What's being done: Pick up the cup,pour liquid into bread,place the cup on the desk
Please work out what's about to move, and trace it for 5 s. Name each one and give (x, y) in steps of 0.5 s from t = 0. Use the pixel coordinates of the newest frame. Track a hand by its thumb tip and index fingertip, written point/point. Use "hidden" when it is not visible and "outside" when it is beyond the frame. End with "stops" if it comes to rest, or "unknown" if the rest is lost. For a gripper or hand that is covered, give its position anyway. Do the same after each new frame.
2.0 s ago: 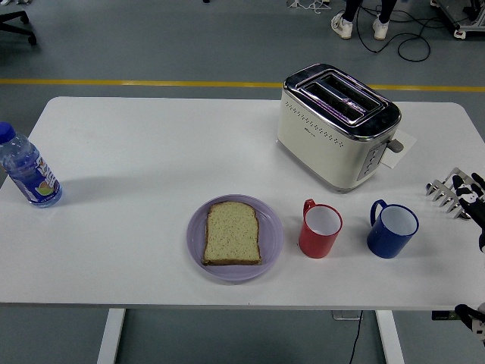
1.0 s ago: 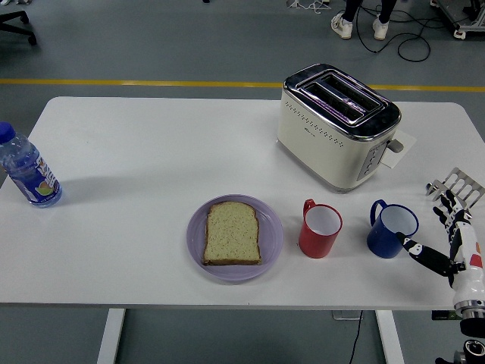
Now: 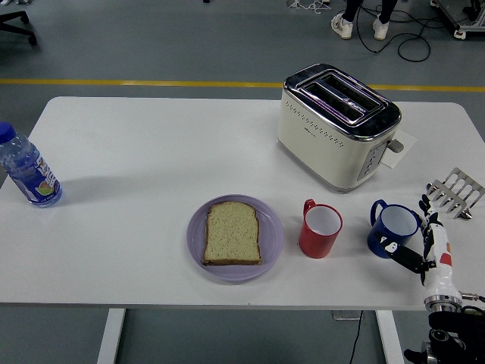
blue mug: (392, 230) (392, 230) (392, 230) (392, 230) (393, 229) (394, 226) (396, 225) (399, 225) (410, 220) (412, 198) (408, 171)
five-fingered robot hand: (375, 234)/(424, 196) (369, 233)/(417, 198) (367, 231)/(416, 199) (366, 230)/(414, 200) (367, 228)/(413, 200) (370, 223)/(410, 198) (371, 222)/(404, 202) (376, 219)/(405, 205) (390, 212)/(418, 201) (390, 193)/(424, 177) (381, 170)/(421, 146)

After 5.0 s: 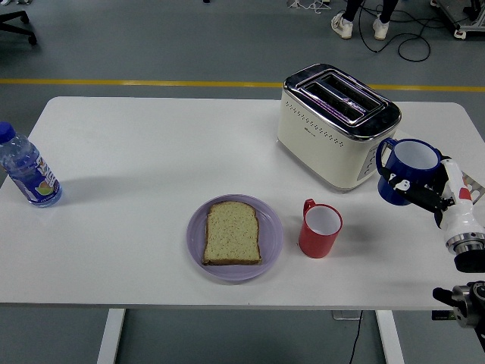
blue mug: (408, 171) (382, 155) (334, 145) (305, 150) (296, 159) (295, 161) (281, 162) (268, 168) (263, 170) (264, 170) (277, 149)
five-fingered robot hand: (381, 170)/(421, 146) (353, 158)/(390, 127) (309, 158)/(339, 115) (285, 173)/(303, 123) (282, 185)/(285, 136) (288, 187)/(279, 141) (278, 187)/(261, 143) (271, 190)/(243, 154) (267, 192)/(237, 157) (262, 194)/(245, 152) (258, 175)/(272, 123)

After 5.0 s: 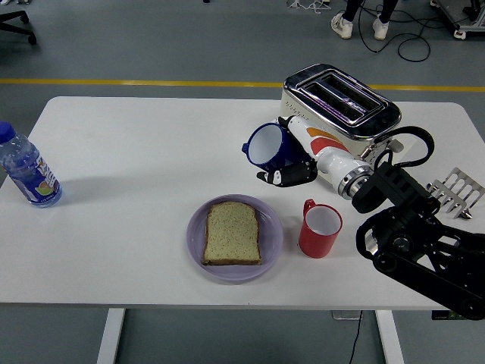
blue mug: (277, 149) (321, 123) (403, 93) (460, 102) (475, 133) (456, 171) (430, 195) (406, 210) (397, 217) (397, 220) (399, 224)
five-fingered robot hand: (258, 175)/(272, 123) (295, 133)/(331, 90) (376, 94)/(423, 66) (438, 96)/(480, 79) (456, 125)/(483, 111) (434, 166)/(469, 152) (408, 192)/(441, 175) (384, 209)/(416, 189) (376, 215)/(407, 195) (376, 217)/(406, 197) (378, 220)/(408, 199)

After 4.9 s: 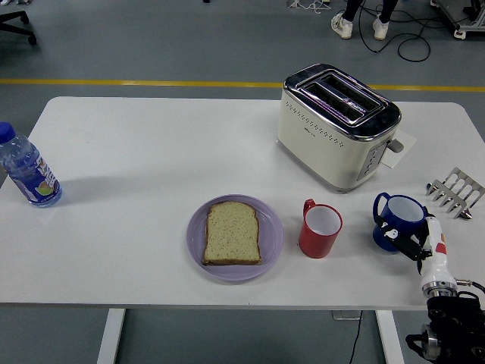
five-fingered robot hand: (377, 219)/(408, 199) (381, 222)/(408, 198) (380, 226)/(417, 197) (377, 228)/(419, 194) (377, 231)/(419, 193) (387, 217)/(427, 181) (437, 168)/(462, 152) (466, 151)/(481, 143) (468, 157)/(483, 149) (480, 181)/(483, 151) (483, 189)/(483, 150)

